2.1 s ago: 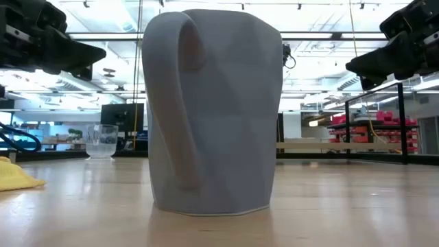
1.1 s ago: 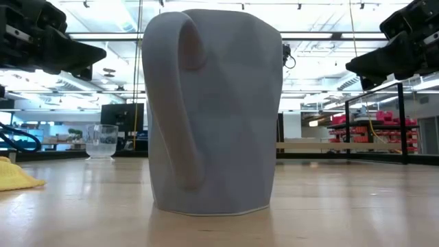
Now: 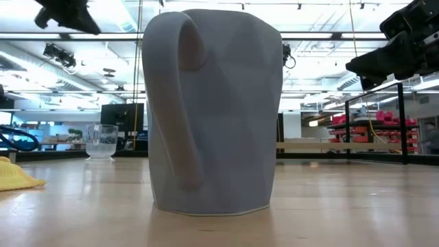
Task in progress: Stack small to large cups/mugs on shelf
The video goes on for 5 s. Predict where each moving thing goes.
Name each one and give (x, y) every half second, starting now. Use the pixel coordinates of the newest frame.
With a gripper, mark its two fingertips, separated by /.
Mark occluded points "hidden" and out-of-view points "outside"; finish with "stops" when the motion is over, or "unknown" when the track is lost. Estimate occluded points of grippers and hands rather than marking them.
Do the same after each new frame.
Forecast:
clear glass cup: (102, 142) (102, 142) (102, 142) (102, 142) (105, 142) (115, 137) hidden hidden hidden hidden hidden
robot's left gripper: (100, 39)/(102, 39) (85, 97)/(89, 97) (93, 126)/(99, 125) (93, 133)/(99, 133) (99, 136)/(102, 136) (105, 134)/(105, 134) (145, 97)/(145, 97) (177, 56)/(177, 56) (203, 64)/(203, 64) (240, 88)/(240, 88) (242, 112)/(242, 112)
robot's right gripper: (350, 65)/(345, 69) (350, 65)/(345, 69) (350, 65)/(345, 69) (350, 65)/(345, 69) (350, 65)/(345, 69) (350, 65)/(345, 69) (350, 65)/(345, 69) (350, 64)/(345, 68) (348, 53)/(344, 60) (341, 59)/(340, 66) (335, 74)/(337, 79)

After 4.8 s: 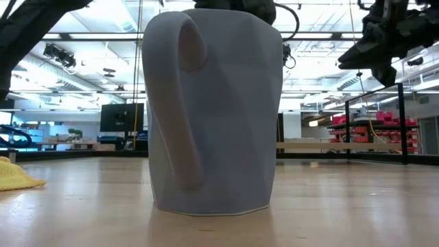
clear glass cup: hidden hidden (253, 122) hidden (256, 128) (258, 129) hidden (254, 142) hidden hidden hidden
robot's left gripper: (243, 109)/(243, 109) (248, 110)/(248, 110) (250, 116)/(250, 116) (248, 115)/(249, 115) (249, 110)/(249, 110) (248, 113)/(248, 113) (239, 124)/(239, 124) (242, 128)/(244, 128) (235, 119)/(241, 119) (194, 83)/(198, 84) (187, 60)/(190, 61)
robot's right gripper: (338, 64)/(339, 70) (331, 85)/(333, 89) (335, 88)/(336, 92) (335, 87)/(337, 92) (335, 89)/(337, 93) (340, 86)/(341, 91) (347, 87)/(348, 93) (346, 86)/(347, 91) (345, 85)/(346, 91) (323, 68)/(324, 74) (321, 68)/(322, 74)

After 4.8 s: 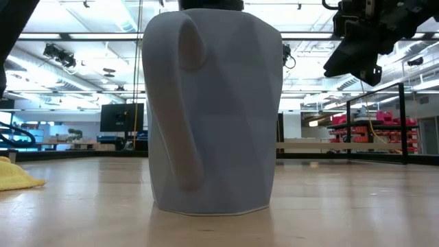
robot's left gripper: (200, 71)/(204, 71) (159, 53)/(161, 54) (117, 91)/(119, 91) (107, 124)/(109, 125) (112, 129)/(114, 130) (115, 129)/(117, 129) (116, 128)/(117, 129) (116, 128)/(117, 129) (124, 126)/(125, 126) (129, 125)/(129, 125) (130, 125)/(130, 125)
robot's right gripper: (325, 70)/(325, 76) (299, 59)/(300, 65) (251, 70)/(252, 74) (230, 102)/(233, 105) (231, 113)/(234, 116) (229, 123)/(231, 125) (230, 124)/(231, 124) (250, 81)/(250, 81) (275, 71)/(275, 71) (268, 102)/(268, 102) (264, 114)/(264, 114)

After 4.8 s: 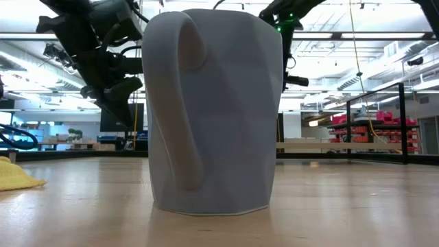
robot's right gripper: (266, 111)/(266, 111) (261, 114)/(261, 114) (258, 113)/(263, 114) (260, 93)/(265, 95) (322, 2)/(325, 9) outside outside outside outside outside outside

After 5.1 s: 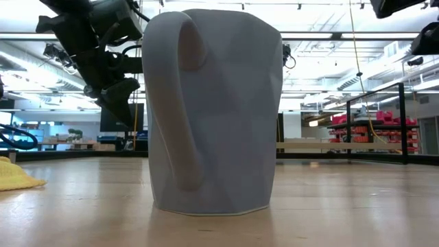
mint green mug: hidden (390, 96) (315, 75) (296, 80) (293, 99) (291, 121) (298, 121) (299, 122) (303, 123) stops
robot's right gripper: outside (374, 90)/(374, 90) (317, 63)/(317, 63) (312, 64)/(313, 64) (311, 86)/(312, 86) (305, 114)/(305, 114) (310, 110)/(311, 110) (313, 113)/(315, 113) (314, 117)/(320, 117) (311, 104)/(319, 104) (326, 71)/(330, 72)

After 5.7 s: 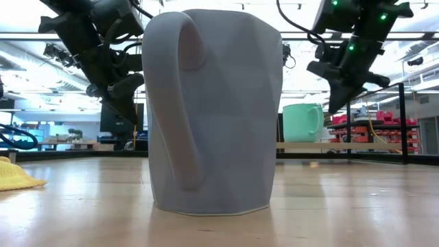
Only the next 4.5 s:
robot's right gripper: (331, 113)/(332, 113) (320, 118)/(320, 118) (320, 114)/(321, 115) (298, 51)/(299, 53) outside outside (257, 34)/(257, 41) (244, 58)/(245, 73) (242, 64)/(243, 79) (248, 66)/(249, 81)

